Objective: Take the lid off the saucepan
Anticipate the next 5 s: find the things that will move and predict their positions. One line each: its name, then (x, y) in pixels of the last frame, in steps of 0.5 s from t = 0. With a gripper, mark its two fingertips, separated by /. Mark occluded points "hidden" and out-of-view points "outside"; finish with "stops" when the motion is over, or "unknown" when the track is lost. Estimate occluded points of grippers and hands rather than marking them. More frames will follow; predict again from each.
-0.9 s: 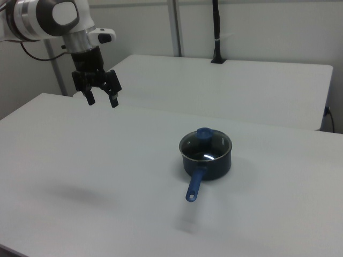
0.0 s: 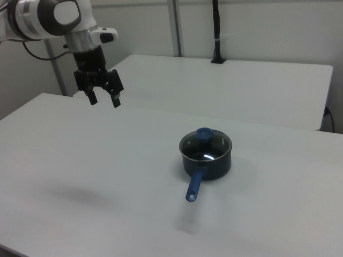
glass lid with blue knob: (205, 144) (205, 144) (205, 144) (205, 144) (205, 144) (205, 144) (205, 144) (205, 144) (200, 138) (196, 133) (181, 132)
gripper: (117, 106)/(96, 104) (122, 107)/(100, 105) (144, 106)/(123, 103) (180, 109)/(158, 104) (204, 122)/(181, 117) (213, 134)/(188, 131) (217, 136)/(194, 133) (216, 137)/(196, 134) (215, 138)/(197, 135) (210, 137)/(195, 134) (192, 116)/(176, 115)

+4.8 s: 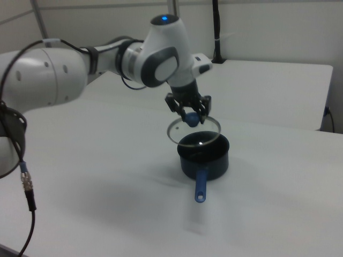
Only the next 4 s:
glass lid with blue knob: (193, 130) (158, 137) (122, 145) (111, 160) (112, 169) (114, 173) (117, 176) stops
gripper: (203, 123)/(187, 121) (166, 115)/(149, 115) (129, 134)/(113, 134) (119, 153)/(104, 153) (120, 164)/(105, 164) (124, 168)/(108, 169) (127, 153)/(103, 154) (117, 115)/(95, 113) unknown

